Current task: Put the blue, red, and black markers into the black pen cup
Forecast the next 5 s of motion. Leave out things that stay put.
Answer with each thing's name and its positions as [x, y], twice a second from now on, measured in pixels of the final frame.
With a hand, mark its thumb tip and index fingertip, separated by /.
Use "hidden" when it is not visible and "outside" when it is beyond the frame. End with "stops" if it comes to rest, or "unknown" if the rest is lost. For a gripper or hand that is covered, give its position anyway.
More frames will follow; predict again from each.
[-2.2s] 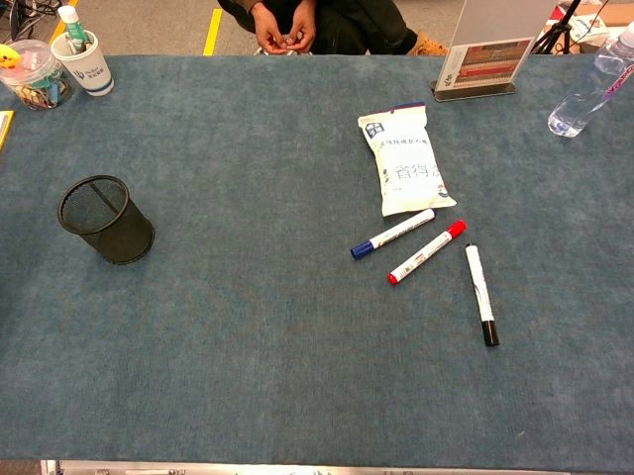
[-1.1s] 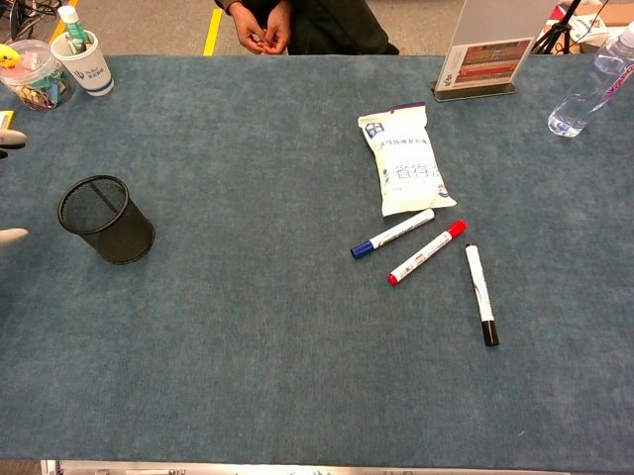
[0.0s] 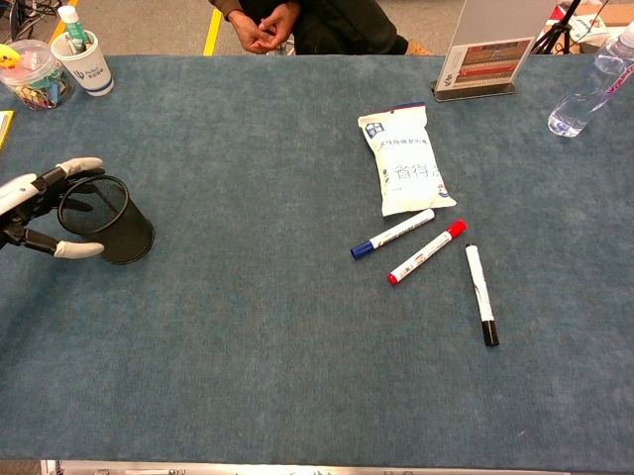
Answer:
black mesh pen cup: [107, 220] [107, 220] [107, 220] [107, 219] [107, 209] [107, 189] [108, 183] [100, 190] [103, 197] [106, 201] [106, 202]
left robot hand: [102, 248]/[101, 162] [113, 241]/[109, 159] [115, 241]/[113, 167] [116, 241]/[114, 178] [119, 228]/[108, 168] [119, 215]/[113, 143] [122, 216]/[122, 133] [113, 227]/[116, 139] [117, 235]/[122, 146] [119, 237]/[125, 150] [119, 239]/[126, 152]
right robot hand: outside outside outside outside outside outside [457, 210]/[435, 166] [385, 242]/[366, 216] [377, 256]/[358, 234] [368, 253]/[356, 238] [367, 254]/[358, 243]
human hand on the left: [270, 38]/[269, 48] [277, 34]/[278, 46] [278, 31]/[284, 40] [278, 29]/[289, 34] [280, 28]/[294, 35] [280, 27]/[293, 34] [276, 27]/[287, 35] [275, 36]/[278, 48] [274, 36]/[276, 47] stops
human hand on the right: [261, 27]/[266, 45] [269, 26]/[273, 43] [272, 16]/[273, 33] [274, 5]/[270, 22] [275, 10]/[273, 26] [272, 11]/[270, 29] [268, 10]/[266, 30] [278, 33]/[276, 45] stops

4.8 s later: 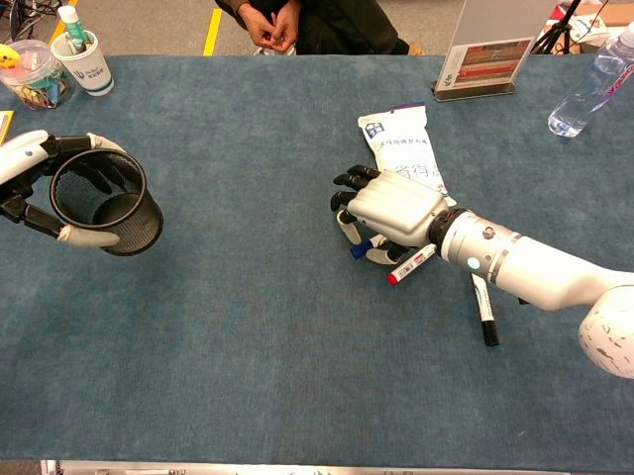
black mesh pen cup: [106, 202] [107, 203] [118, 199] [152, 197] [194, 197] [211, 188] [211, 171] [179, 168] [171, 171] [171, 178] [171, 182]
blue marker: [392, 234] [392, 234] [373, 212] [310, 148] [230, 91] [194, 102] [199, 144] [203, 162] [200, 161] [196, 171] [200, 172]
left robot hand: [119, 238]/[126, 152] [120, 239]/[127, 152] [128, 235]/[137, 148] [160, 231]/[170, 147] [201, 229]/[214, 147] [218, 219]/[231, 137] [219, 200]/[232, 119] [188, 200]/[197, 118] [179, 203]/[189, 121] [178, 209]/[188, 126] [179, 214]/[190, 132]
right robot hand: [368, 254]/[358, 242] [367, 254]/[358, 243] [348, 226]/[341, 214] [298, 144]/[291, 124] [232, 75]/[226, 44] [191, 84]/[181, 53] [189, 117]/[171, 90] [267, 122]/[218, 4] [422, 227]/[403, 197] [441, 260]/[423, 240] [433, 271]/[415, 255]
human hand on the left: [273, 32]/[276, 45] [272, 30]/[274, 45] [273, 30]/[274, 44] [273, 28]/[274, 43] [272, 29]/[273, 43] [271, 32]/[273, 45] [270, 34]/[271, 47] [266, 36]/[267, 46] [267, 30]/[268, 40] [275, 16]/[277, 26] [276, 20]/[279, 35]
human hand on the right: [276, 35]/[276, 47] [276, 35]/[275, 47] [277, 35]/[276, 47] [278, 34]/[276, 47] [278, 34]/[276, 47] [278, 35]/[276, 47] outside [259, 18]/[260, 39] [265, 9]/[262, 31] [274, 3]/[269, 23] [279, 19]/[279, 35]

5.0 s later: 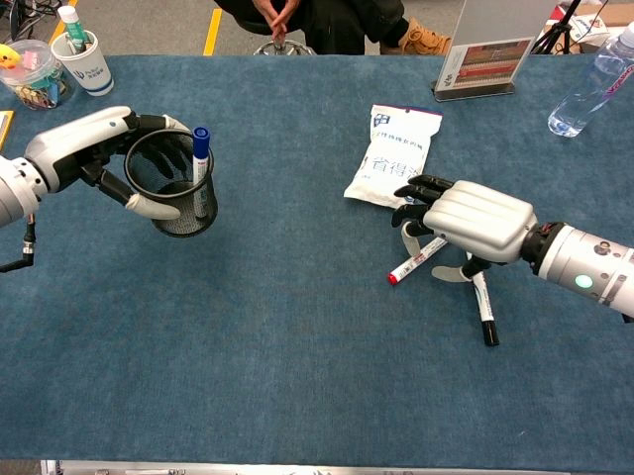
black mesh pen cup: [171, 182] [168, 184] [166, 184] [164, 183] [175, 178] [208, 188] [229, 185] [234, 171] [229, 162] [205, 165] [176, 165]
blue marker: [200, 172] [196, 175] [194, 176] [192, 174] [203, 167] [237, 182] [259, 180] [264, 165] [249, 158] [228, 165] [201, 163]
red marker: [427, 252] [427, 252] [427, 252] [426, 247] [373, 159] [302, 66] [241, 59] [210, 78] [204, 137] [198, 170] [170, 171]
left robot hand: [179, 214]/[190, 132] [177, 215]/[187, 133] [175, 215]/[185, 134] [172, 214]/[183, 133] [183, 209]/[192, 126] [213, 223]/[230, 138] [233, 221]/[251, 134] [238, 206]/[252, 119] [233, 196]/[246, 110] [212, 198]/[227, 115] [185, 199]/[195, 116]
right robot hand: [433, 271]/[415, 255] [420, 273]/[403, 259] [410, 274]/[399, 264] [408, 269]/[398, 259] [363, 166]/[358, 150] [295, 56]/[292, 25] [230, 46]/[225, 17] [197, 68]/[191, 41] [188, 87]/[186, 13] [258, 104]/[245, 28] [402, 200]/[383, 170]
human hand on the left: [276, 20]/[279, 35] [271, 11]/[281, 16] [274, 1]/[284, 6] [274, 0]/[282, 2] [275, 0]/[284, 3] [274, 0]/[282, 1] outside outside outside [275, 0]/[284, 3] [275, 0]/[284, 5]
human hand on the right: [279, 19]/[279, 35] [276, 5]/[266, 19] [277, 0]/[266, 5] outside outside outside outside outside outside outside [279, 0]/[270, 5]

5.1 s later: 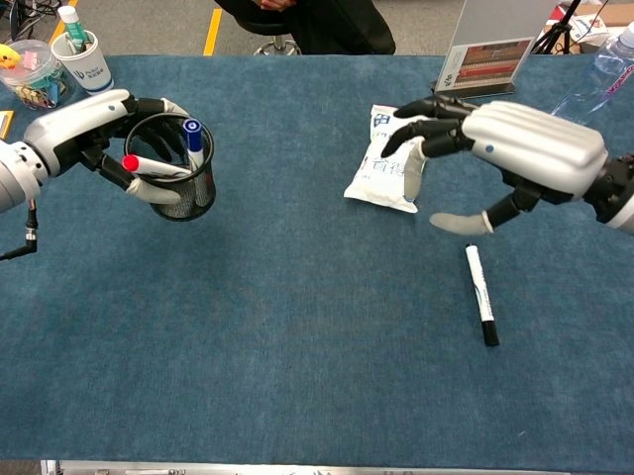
black mesh pen cup: [170, 165] [168, 167] [170, 170] [171, 174] [171, 177] [168, 180] [165, 179] [169, 175] [187, 182] [213, 191] [228, 192]
blue marker: [196, 162] [194, 164] [197, 166] [199, 168] [200, 171] [197, 173] [194, 173] [198, 168] [217, 171] [241, 173] [253, 174]
red marker: [164, 171] [166, 174] [169, 177] [170, 180] [170, 182] [167, 185] [163, 185] [167, 180] [185, 187] [207, 196] [219, 196]
black marker: [481, 295] [481, 295] [481, 295] [481, 295] [481, 295] [481, 295] [481, 290] [468, 238] [399, 147] [302, 78] [225, 72]
left robot hand: [179, 199]/[189, 116] [178, 200]/[187, 117] [179, 202]/[189, 121] [179, 206]/[190, 125] [179, 208]/[191, 128] [176, 210]/[188, 130] [173, 210]/[185, 130] [177, 206]/[189, 126] [193, 213]/[208, 132] [216, 225]/[234, 140] [231, 227]/[246, 140]
right robot hand: [431, 219]/[410, 198] [480, 282]/[461, 267] [504, 311]/[482, 295] [508, 323]/[486, 309] [502, 322]/[483, 309] [492, 318]/[477, 307] [487, 314]/[474, 304] [465, 258]/[457, 243] [400, 157]/[397, 135] [301, 80]/[303, 50] [220, 68]/[225, 41]

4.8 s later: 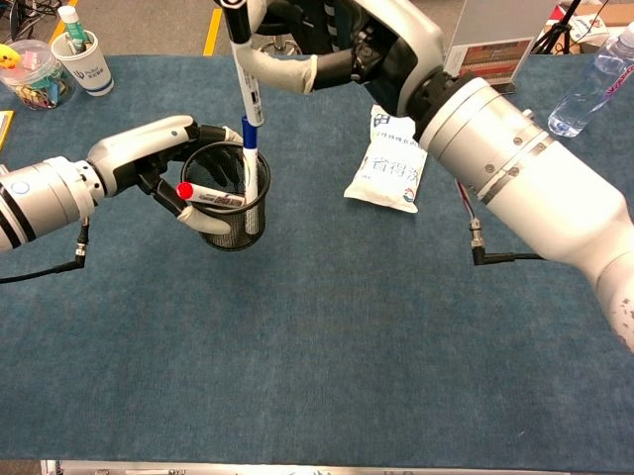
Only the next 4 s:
black mesh pen cup: [227, 194] [231, 190] [226, 187] [219, 188] [219, 196] [229, 207] [219, 219] [209, 223] [209, 223]
blue marker: [251, 175] [256, 171] [251, 165] [248, 171] [248, 180] [256, 193] [239, 196] [226, 203] [220, 202]
red marker: [217, 198] [222, 193] [218, 190] [215, 195] [218, 203] [230, 214] [223, 218] [202, 228] [194, 227]
black marker: [245, 59] [195, 91] [204, 126] [227, 174] [235, 191] [244, 203] [235, 205] [217, 219] [215, 223]
left robot hand: [229, 229]/[245, 142] [234, 224]/[249, 139] [229, 219]/[244, 136] [222, 220]/[240, 139] [224, 226]/[239, 151] [234, 237]/[247, 164] [231, 240]/[257, 164] [195, 237]/[225, 142] [122, 203]/[149, 98]
right robot hand: [241, 54]/[247, 26] [189, 89]/[193, 64] [200, 106]/[202, 80] [233, 60]/[232, 13] [376, 10]/[384, 0] [441, 7]/[445, 0] [444, 9]/[446, 0] [467, 8]/[471, 0] [572, 57]/[584, 0]
human hand on the left: outside outside [274, 0]/[284, 3] outside [274, 0]/[284, 4] [274, 0]/[284, 4] outside [284, 6]/[298, 11] [311, 28]/[326, 38]
human hand on the right: outside outside outside outside [279, 0]/[270, 3] [279, 0]/[270, 3] outside [286, 2]/[274, 17] [314, 30]/[300, 46]

